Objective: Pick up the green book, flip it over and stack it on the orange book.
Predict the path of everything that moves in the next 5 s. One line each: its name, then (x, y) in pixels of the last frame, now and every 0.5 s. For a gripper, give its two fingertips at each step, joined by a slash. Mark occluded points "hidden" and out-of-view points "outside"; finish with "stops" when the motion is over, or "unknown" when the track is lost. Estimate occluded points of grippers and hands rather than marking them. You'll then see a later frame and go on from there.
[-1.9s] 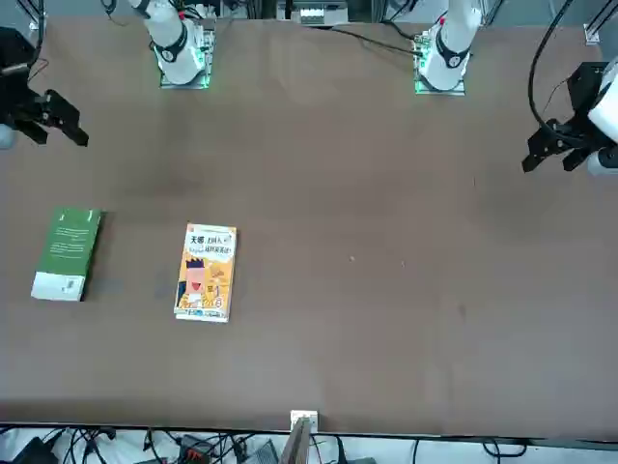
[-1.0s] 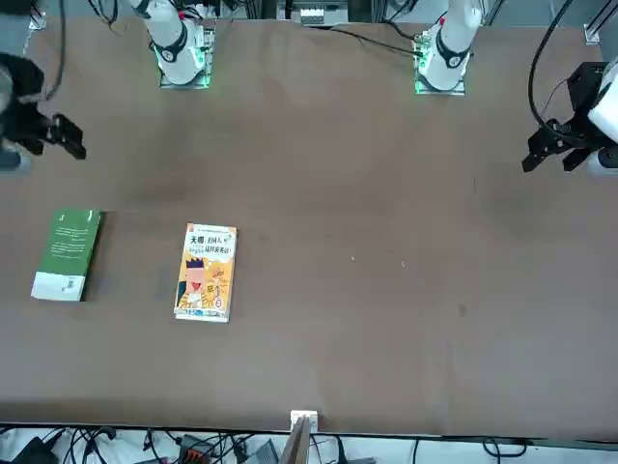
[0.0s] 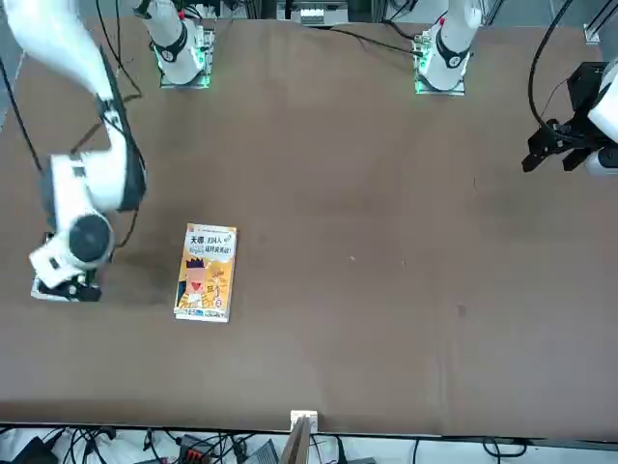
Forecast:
green and white book: (68, 254) (68, 254) (68, 254) (68, 254) (68, 254) (68, 254) (67, 254) (61, 253) (47, 247) (45, 234) (90, 222)
left gripper: (82, 258)/(54, 247) (81, 264)/(59, 253) (84, 267)/(68, 257) (84, 267)/(71, 258) (82, 265)/(70, 257) (81, 264)/(69, 256) (78, 261)/(70, 257) (69, 259)/(65, 256) (48, 252)/(44, 249) (43, 235)/(39, 235) (86, 221)/(83, 224)

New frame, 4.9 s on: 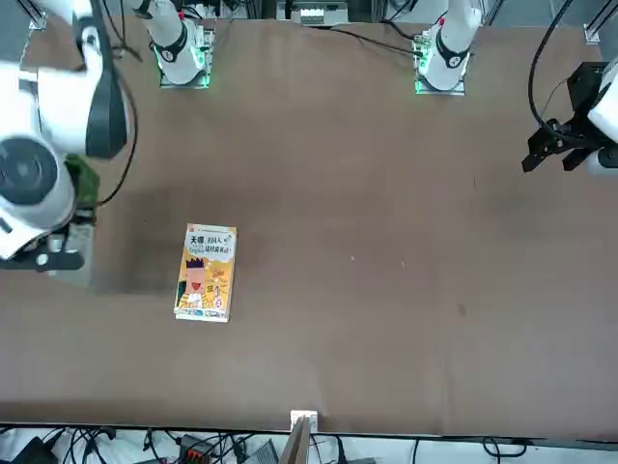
green and white book: (72, 220) (144, 227) (195, 240) (217, 253) (225, 257) (224, 258) (220, 259) (213, 263) (204, 263) stops
left gripper: (70, 218)/(66, 221) (136, 229)/(133, 233) (183, 245)/(181, 249) (204, 258)/(202, 261) (211, 260)/(209, 264) (211, 259)/(209, 263) (206, 260)/(204, 264) (196, 262)/(194, 266) (184, 262)/(182, 266) stops

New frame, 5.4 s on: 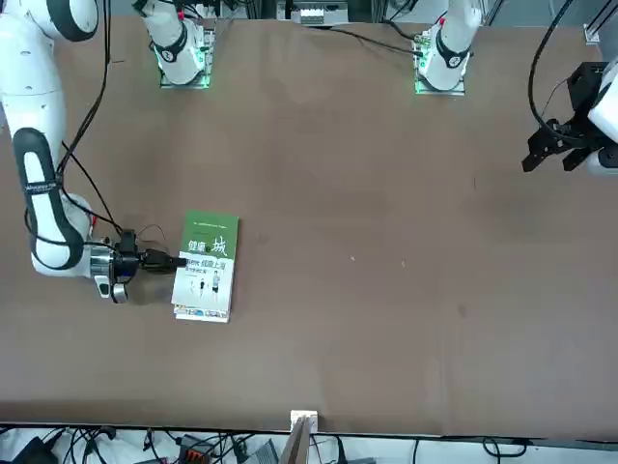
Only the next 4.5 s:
left gripper: (187, 262)/(185, 266) (187, 261)/(183, 266) (186, 260)/(180, 268) (184, 262)/(177, 273) (176, 265)/(165, 279) (152, 271)/(129, 283) (113, 268)/(80, 276) (87, 229)/(48, 232) (79, 186)/(38, 185) (78, 168)/(38, 166)

